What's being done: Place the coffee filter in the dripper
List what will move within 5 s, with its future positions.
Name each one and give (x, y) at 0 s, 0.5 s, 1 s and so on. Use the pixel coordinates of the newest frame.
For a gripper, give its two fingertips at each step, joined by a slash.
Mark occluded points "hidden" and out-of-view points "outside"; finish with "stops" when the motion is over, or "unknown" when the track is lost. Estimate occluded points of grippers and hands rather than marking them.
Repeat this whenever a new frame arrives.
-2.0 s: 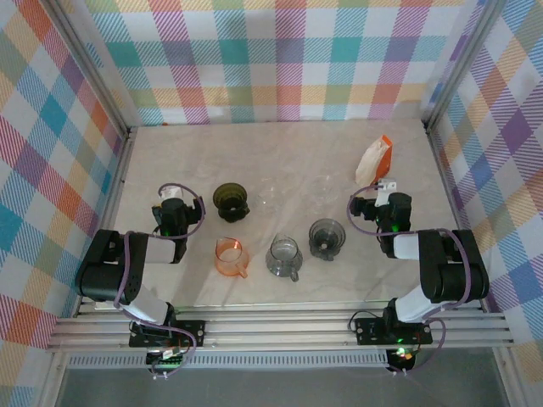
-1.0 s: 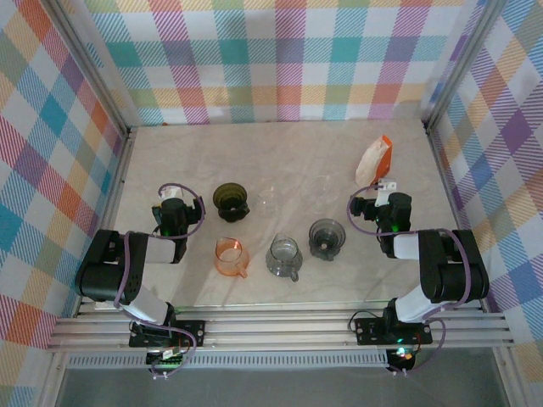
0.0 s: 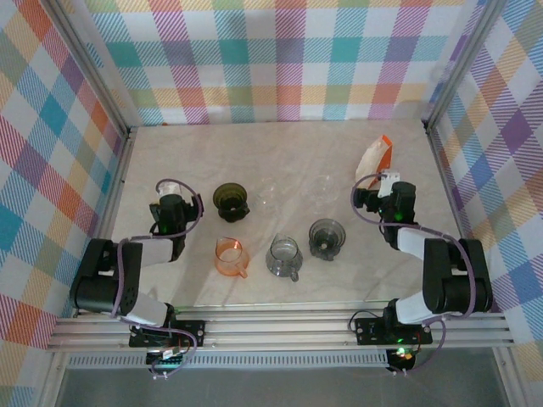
grey glass dripper: (327, 238) (327, 238) (327, 238) (327, 238) (327, 238) (327, 238) (327, 238) (326, 238) (318, 237) (302, 236) (286, 235)
robot's left gripper: (164, 202)/(192, 196) (143, 189)/(168, 170) (147, 197)/(165, 172) (194, 221)/(211, 207) (200, 242)/(217, 230) (200, 249)/(217, 236) stops
robot's right gripper: (358, 188)/(386, 187) (369, 171)/(398, 179) (352, 177)/(375, 189) (316, 204)/(335, 204) (291, 269)/(308, 259) (290, 278)/(308, 266) (314, 264)/(336, 256) (321, 255)/(338, 251) (327, 252)/(331, 251) (324, 236)/(325, 235) (298, 254)/(299, 253)

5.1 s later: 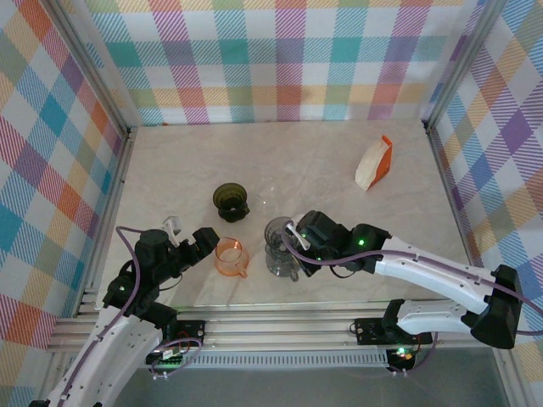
robot's left gripper: (200, 248)/(218, 234) (200, 248)/(218, 234) (199, 248)/(218, 234) (205, 240)/(217, 232) (243, 229)/(253, 228) (247, 234)/(258, 234) (246, 233)/(260, 233) (216, 224)/(247, 223) (212, 234)/(241, 233) (215, 235)/(244, 235) (220, 236)/(249, 235)
robot's right gripper: (298, 254)/(299, 253) (298, 255)/(299, 254) (291, 258)/(306, 245) (315, 229)/(334, 222) (328, 234)/(348, 231) (331, 237)/(351, 234) (332, 237)/(353, 235) (348, 201)/(370, 205) (371, 177)/(383, 182) (372, 173)/(383, 177) (376, 171)/(380, 172)

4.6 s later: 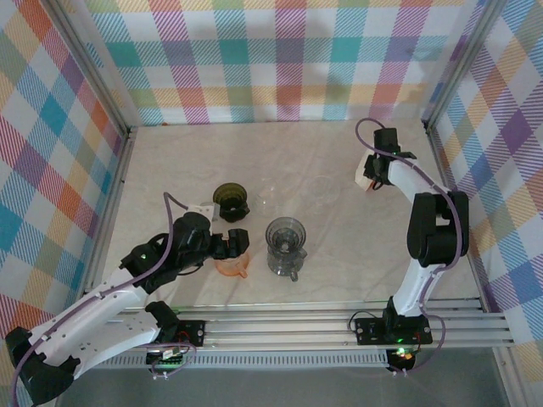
orange holder with stack of filters: (372, 164) (366, 164) (359, 165) (350, 169) stops
white paper coffee filter: (369, 166) (364, 167) (359, 168) (352, 171) stops
robot's left gripper: (216, 236)/(245, 235) (221, 235)/(250, 235) (223, 235)/(252, 235) (224, 236)/(253, 236) stops
robot's right gripper: (373, 171)/(384, 175) (376, 170)/(378, 171) (369, 172)/(369, 172) (358, 176)/(366, 175) (360, 165)/(369, 165) (345, 171)/(349, 171) (347, 174)/(352, 174) (349, 173)/(350, 173) (351, 169)/(352, 169) (345, 171)/(355, 171) (346, 170)/(357, 170)

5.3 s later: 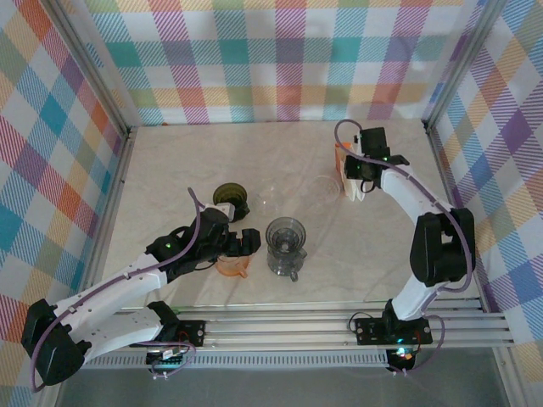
white paper coffee filter: (352, 175) (352, 175) (352, 175) (351, 173) (339, 187) (327, 201) (313, 226) (303, 227) (293, 227) (287, 230) (283, 231)
robot's left gripper: (228, 238)/(256, 237) (228, 239)/(256, 238) (228, 239)/(256, 238) (228, 239)/(257, 238) (228, 238)/(257, 237) (222, 237)/(251, 236) (217, 239)/(246, 238) stops
robot's right gripper: (349, 167)/(355, 167) (350, 166)/(355, 166) (352, 166)/(353, 166) (354, 160)/(354, 160) (363, 142)/(364, 142) (332, 176)/(333, 176) (308, 218)/(309, 218) (287, 215)/(288, 215) (271, 219)/(272, 218) (267, 227)/(273, 224) (274, 217)/(291, 208)

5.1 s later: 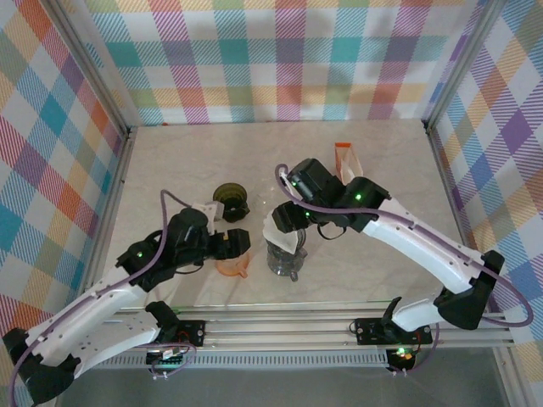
robot's left gripper: (229, 239)/(249, 238) (246, 231)/(266, 229) (251, 229)/(271, 226) (258, 235)/(271, 233) (257, 236)/(271, 234) (257, 238)/(271, 235) (257, 236)/(272, 234) (257, 233)/(273, 230) (261, 234)/(268, 233) stops
robot's right gripper: (279, 218)/(296, 209) (288, 220)/(292, 218) (291, 219)/(292, 219) (295, 221)/(295, 220) (288, 224)/(306, 215) (283, 236)/(301, 226) (284, 240)/(302, 232) (284, 241)/(302, 233) (284, 241)/(302, 233) (284, 236)/(303, 227) (297, 226)/(316, 219)

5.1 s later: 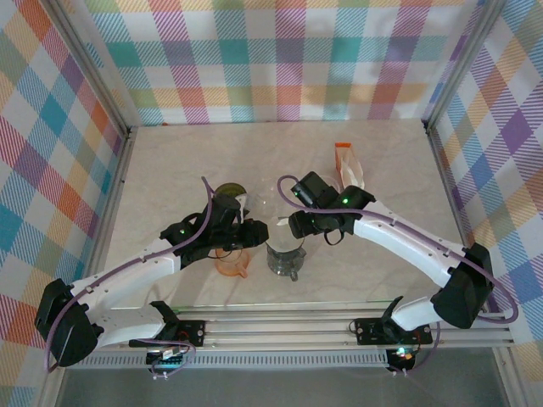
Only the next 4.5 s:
orange glass pitcher: (231, 257) (231, 257) (231, 257) (231, 257) (231, 257) (231, 257) (231, 257) (233, 255) (237, 253) (240, 250)
robot's left gripper: (262, 234)/(268, 233) (262, 234)/(268, 233) (262, 235)/(268, 234) (260, 236)/(270, 234) (256, 233)/(270, 230) (226, 227)/(245, 222) (196, 246)/(218, 237) (203, 263)/(219, 257) (221, 259)/(233, 252) (224, 254)/(231, 249)
robot's right gripper: (297, 226)/(316, 219) (289, 224)/(308, 215) (284, 220)/(304, 211) (287, 218)/(308, 209) (295, 216)/(316, 209) (316, 227)/(338, 221) (327, 247)/(349, 242) (318, 269)/(334, 263) stops

